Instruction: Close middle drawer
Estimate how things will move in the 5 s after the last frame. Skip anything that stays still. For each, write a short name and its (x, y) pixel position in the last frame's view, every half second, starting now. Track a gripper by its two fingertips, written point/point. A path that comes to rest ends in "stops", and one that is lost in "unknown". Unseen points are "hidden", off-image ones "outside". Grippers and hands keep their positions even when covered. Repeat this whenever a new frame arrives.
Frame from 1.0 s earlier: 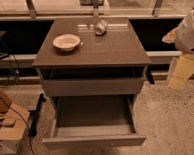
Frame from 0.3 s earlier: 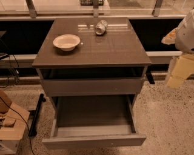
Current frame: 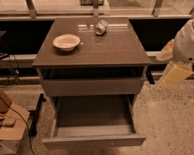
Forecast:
grey drawer: (94, 120) (94, 120) (94, 120) (94, 120) (94, 120) (94, 120) (94, 120) (94, 120) (94, 120) (94, 117) (94, 114)
gripper: (157, 58)/(159, 87) (146, 83)/(145, 97) (141, 92)/(139, 100) (140, 97)/(138, 105) (137, 110)/(136, 117) (133, 130)/(133, 134) (129, 138)/(129, 141) (124, 141)/(125, 144) (120, 144)/(120, 147) (117, 140)/(117, 143) (113, 137)/(114, 140)

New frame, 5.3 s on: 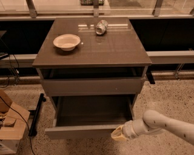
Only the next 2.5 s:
grey drawer: (94, 112) (94, 107) (94, 106) (94, 106) (94, 103) (94, 100)
gripper: (111, 134)/(112, 137) (111, 131)/(111, 134) (110, 130)/(110, 133) (106, 123)/(106, 125) (104, 117)/(103, 123) (103, 113)/(102, 123)

